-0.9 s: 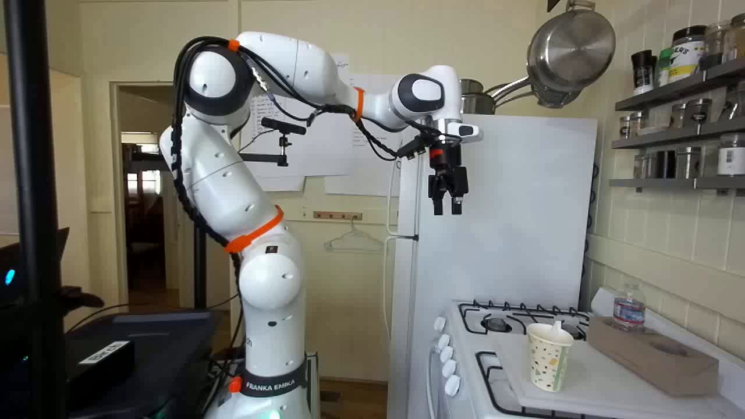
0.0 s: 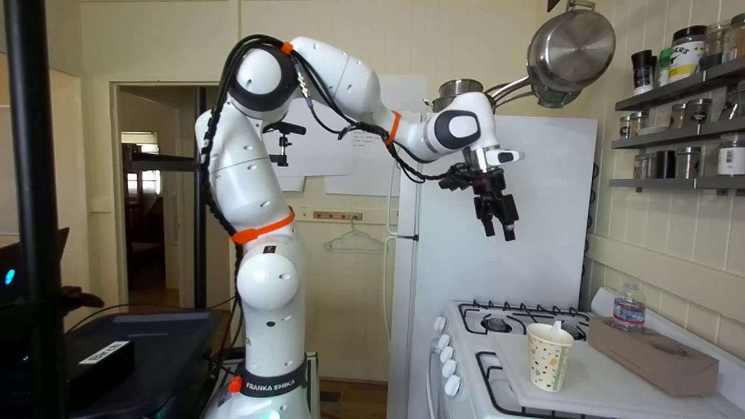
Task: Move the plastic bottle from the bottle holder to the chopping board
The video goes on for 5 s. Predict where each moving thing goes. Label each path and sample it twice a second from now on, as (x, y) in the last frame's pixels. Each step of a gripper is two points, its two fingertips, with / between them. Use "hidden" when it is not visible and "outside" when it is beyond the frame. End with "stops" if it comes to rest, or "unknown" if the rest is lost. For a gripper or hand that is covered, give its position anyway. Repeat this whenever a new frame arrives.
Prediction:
gripper: (511, 241)/(492, 237) (563, 273)/(541, 264) (571, 276)/(548, 266) (581, 301)/(560, 289) (606, 307)/(581, 295) (630, 309)/(603, 297) (636, 309)/(609, 296) (636, 305)/(608, 292) (641, 307)/(613, 294) (639, 306)/(624, 299) (643, 298)/(630, 293)

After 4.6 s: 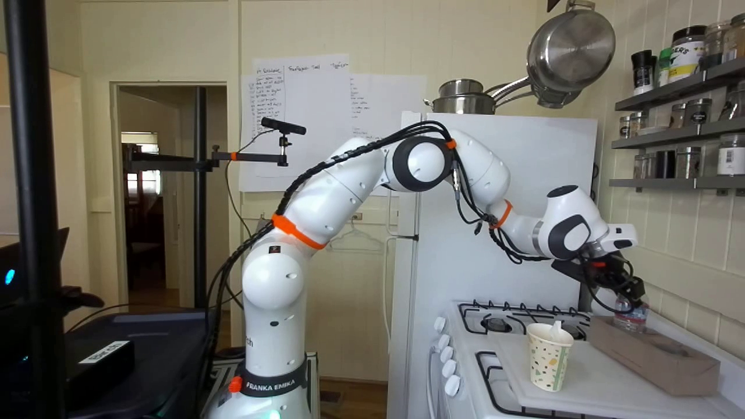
clear plastic bottle: (630, 318) (641, 306) (651, 294) (649, 283) (636, 283) (609, 297) (599, 305) (596, 312) (599, 322) stops
gripper: (639, 306)/(625, 300) (646, 294)/(633, 289) (657, 273)/(643, 269) (654, 261)/(639, 258) (643, 262)/(628, 259) (620, 274)/(605, 269) (604, 289)/(590, 283) (605, 296)/(591, 290) (607, 307)/(593, 300) (614, 307)/(586, 295) (625, 306)/(591, 293)

